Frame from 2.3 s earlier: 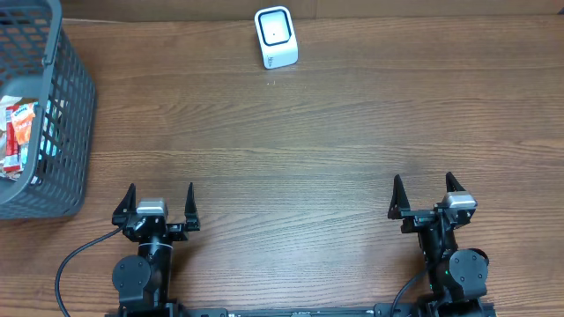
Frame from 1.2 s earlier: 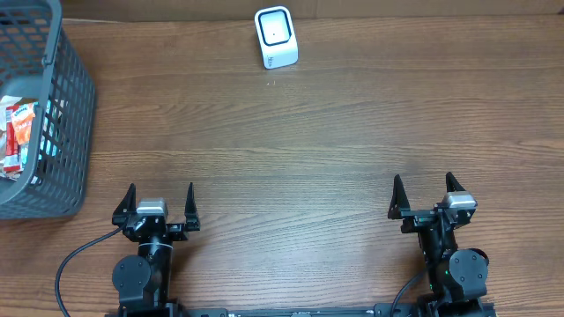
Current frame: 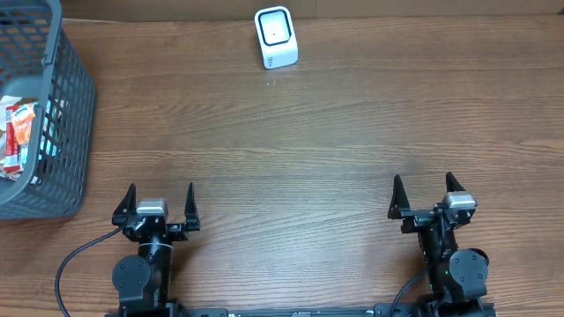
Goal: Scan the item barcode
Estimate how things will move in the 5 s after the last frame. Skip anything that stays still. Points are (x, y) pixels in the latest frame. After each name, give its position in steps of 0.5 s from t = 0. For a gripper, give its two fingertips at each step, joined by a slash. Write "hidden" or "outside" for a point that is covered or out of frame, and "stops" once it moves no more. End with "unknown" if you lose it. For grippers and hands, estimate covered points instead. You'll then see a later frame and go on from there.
robot's left gripper: (136, 186)/(185, 185) (138, 188)/(184, 184) (138, 188)/(184, 184) (137, 188)/(184, 184) (138, 188)/(184, 184) (138, 188)/(184, 184) (138, 188)/(184, 184) (147, 171)/(194, 182) (97, 184)/(172, 207) (27, 96)/(125, 116) outside/(88, 36)

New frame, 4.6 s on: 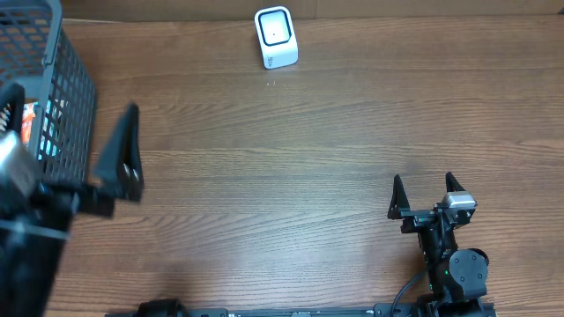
teal and orange snack packet: (31, 132) (31, 132) (31, 132) (31, 132) (31, 132) (31, 132) (31, 132) (31, 132) (31, 132) (29, 123) (40, 75)
robot's left gripper: (19, 77)/(117, 92) outside/(78, 38) outside/(13, 35) outside outside outside outside/(23, 84) (14, 128)/(59, 117) (36, 135)/(61, 129) (29, 126)/(51, 120) outside

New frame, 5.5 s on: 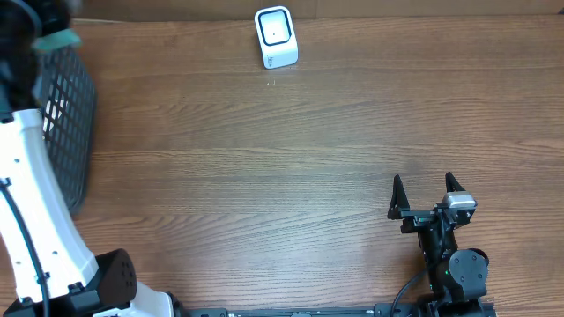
teal and orange snack packet: (51, 26) (191, 62) (314, 102) (363, 155) (376, 167) stops
robot's left gripper: outside (192, 30)/(220, 25) (312, 104)/(334, 108) (354, 147)/(375, 153) (362, 164)/(386, 171) (356, 162)/(397, 174) (358, 108)/(406, 122) (143, 14)/(196, 1) outside outside (0, 149)/(42, 132)

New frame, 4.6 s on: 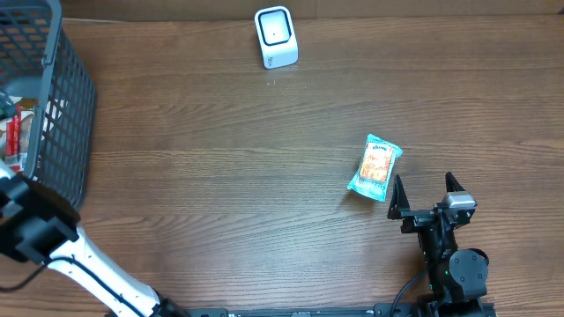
beige snack pouch with red strip: (19, 137) (19, 137) (19, 136) (20, 135) (16, 119) (7, 95) (80, 93) (183, 99) (196, 128) (209, 157) (222, 187)
robot's left gripper: outside/(9, 116) (0, 145)/(42, 129) (12, 144)/(51, 130) (30, 135)/(32, 134) (30, 118)/(32, 117) outside (68, 57)/(69, 56) (188, 93)/(189, 92) (227, 156)/(228, 155) (219, 178)/(234, 169) (207, 181)/(245, 166)

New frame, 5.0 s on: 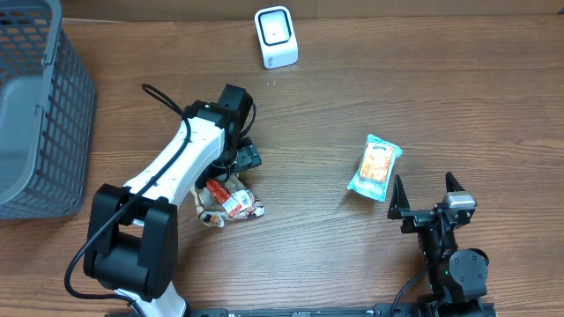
robot's left gripper: (207, 181)/(245, 166) (199, 196)/(239, 188) (199, 186)/(237, 191) (205, 121)/(250, 123) (163, 104)/(209, 100) (156, 105)/(201, 99) stops
robot's right gripper: (398, 178)/(446, 174) (398, 178)/(446, 174) (398, 178)/(446, 174) (398, 178)/(446, 174) (398, 178)/(446, 174) (394, 179)/(442, 173) (383, 185)/(428, 173) (397, 185)/(448, 170) (413, 165)/(470, 154) (358, 141)/(399, 133) (355, 153)/(378, 153)

